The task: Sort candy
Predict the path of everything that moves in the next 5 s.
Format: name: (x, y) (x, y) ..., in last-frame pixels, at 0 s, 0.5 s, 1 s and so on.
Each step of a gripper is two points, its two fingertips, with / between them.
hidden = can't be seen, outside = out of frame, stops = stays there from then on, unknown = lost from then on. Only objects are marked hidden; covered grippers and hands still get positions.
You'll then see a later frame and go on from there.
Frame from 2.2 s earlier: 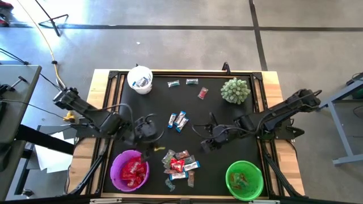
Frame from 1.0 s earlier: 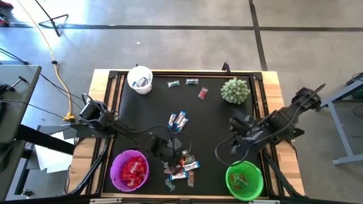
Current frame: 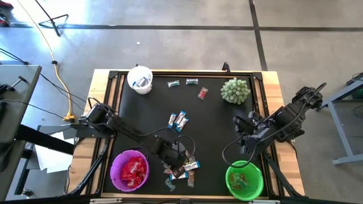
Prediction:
red candy packet: (177, 165) (177, 165) hidden hidden hidden (165, 162) (134, 165) (130, 172) (127, 173) stops
left gripper: (175, 169)/(183, 162) (175, 168)/(181, 163) (176, 166)/(179, 164) (176, 165)/(178, 163) (175, 163)/(177, 161) (161, 162)/(162, 160) (132, 165)/(135, 163) (126, 173)/(134, 169) (132, 167)/(141, 161) (142, 139)/(149, 132) (149, 120)/(153, 112)
right gripper: (244, 148)/(239, 142) (244, 148)/(239, 142) (244, 148)/(239, 142) (244, 148)/(239, 142) (244, 148)/(239, 142) (244, 148)/(239, 141) (244, 147)/(238, 141) (241, 143)/(236, 136) (230, 130)/(227, 123) (213, 118)/(212, 110) (199, 111)/(199, 103)

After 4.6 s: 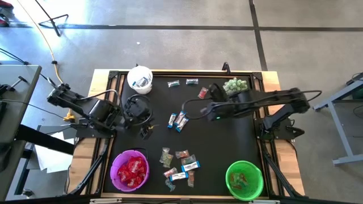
pink candy in clear wrapper: (202, 93) (202, 93) hidden hidden (202, 93) (203, 93) (205, 102) (207, 111) (215, 128) hidden (239, 178)
left gripper: (145, 133)/(150, 125) (150, 117)/(154, 109) (152, 99)/(153, 92) (153, 81)/(151, 74) (146, 50)/(142, 46) (141, 44)/(137, 40) (143, 45)/(138, 40) (144, 45)/(140, 41) (145, 46)/(141, 41) (157, 62)/(154, 58) (161, 68)/(158, 64)
right gripper: (209, 115)/(208, 108) (197, 110)/(196, 102) (197, 104)/(197, 96) (198, 99)/(198, 91) (202, 96)/(203, 90) (203, 94)/(204, 91) (205, 103)/(205, 100) (208, 111)/(207, 109) (217, 128)/(215, 126) (245, 159)/(243, 157) (241, 178)/(239, 177)

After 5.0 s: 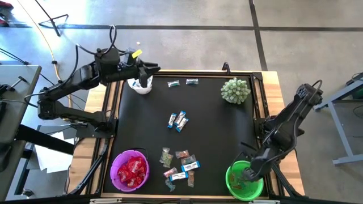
left gripper: (161, 68)/(158, 64) (161, 67)/(158, 63) (158, 67)/(155, 62) (147, 58)/(144, 53) (139, 51)/(135, 45) (134, 44)/(130, 39) (132, 39)/(128, 35) stops
right gripper: (241, 178)/(239, 177) (240, 182)/(234, 178) (227, 138)/(225, 131) (202, 111)/(201, 104) (187, 92)/(187, 85) (189, 86)/(191, 79) (191, 84)/(194, 78) (192, 84)/(194, 78) stops

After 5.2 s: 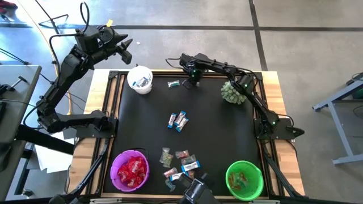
teal candy in clear wrapper: (195, 83) (196, 83) (195, 94) (194, 109) hidden (240, 178) (239, 180) stops
left gripper: (133, 39)/(128, 35) (133, 39)/(128, 35) (134, 40)/(129, 36) (137, 46)/(133, 42) (150, 57)/(147, 53) (155, 64)/(153, 60) (160, 68)/(158, 64) (161, 69)/(159, 64) (156, 71)/(153, 65) (154, 71)/(151, 65) (153, 72)/(151, 66)
right gripper: (194, 83)/(195, 81) (195, 83)/(196, 81) (194, 94)/(195, 91) (195, 109)/(195, 107) (230, 142)/(229, 140) (243, 178)/(240, 176) (243, 183)/(238, 179) (227, 154)/(223, 148) (204, 119)/(203, 111) (191, 104)/(192, 97) (181, 95)/(183, 88)

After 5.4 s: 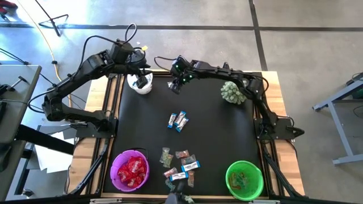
left gripper: (152, 72)/(150, 66) (151, 71)/(150, 65) (151, 70)/(149, 64) (150, 69)/(149, 63) (151, 69)/(149, 63) (152, 69)/(149, 63) (153, 69)/(151, 63) (154, 69)/(152, 63) (154, 69)/(152, 63) (154, 74)/(153, 69) (158, 83)/(158, 76)
right gripper: (173, 88)/(175, 81) (175, 87)/(176, 80) (176, 86)/(177, 79) (177, 86)/(178, 78) (178, 86)/(178, 78) (179, 85)/(178, 78) (178, 85)/(177, 79) (178, 84)/(176, 81) (178, 83)/(177, 81) (176, 79)/(175, 76) (193, 75)/(193, 69)

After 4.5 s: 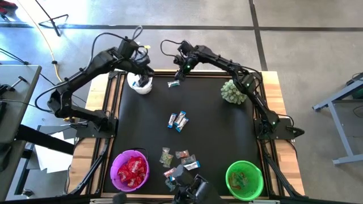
teal candy in clear wrapper: (174, 83) (174, 83) (174, 83) (174, 83) (174, 83) (174, 83) (175, 83) (174, 75) (166, 60) (167, 54) (169, 54)
left gripper: (154, 74)/(153, 69) (158, 83)/(158, 76) (168, 87)/(169, 79) (171, 87)/(172, 79) (174, 86)/(173, 80) (174, 84)/(173, 82) (174, 84)/(174, 82) (173, 77)/(172, 74) (166, 62)/(164, 60) (166, 57)/(164, 55) (168, 59)/(165, 56)
right gripper: (176, 79)/(175, 76) (193, 75)/(193, 69) (201, 82)/(202, 74) (200, 84)/(202, 77) (199, 86)/(200, 79) (199, 87)/(200, 79) (199, 87)/(201, 79) (192, 80)/(192, 73) (176, 65)/(178, 58) (167, 56)/(170, 50) (167, 56)/(169, 53)

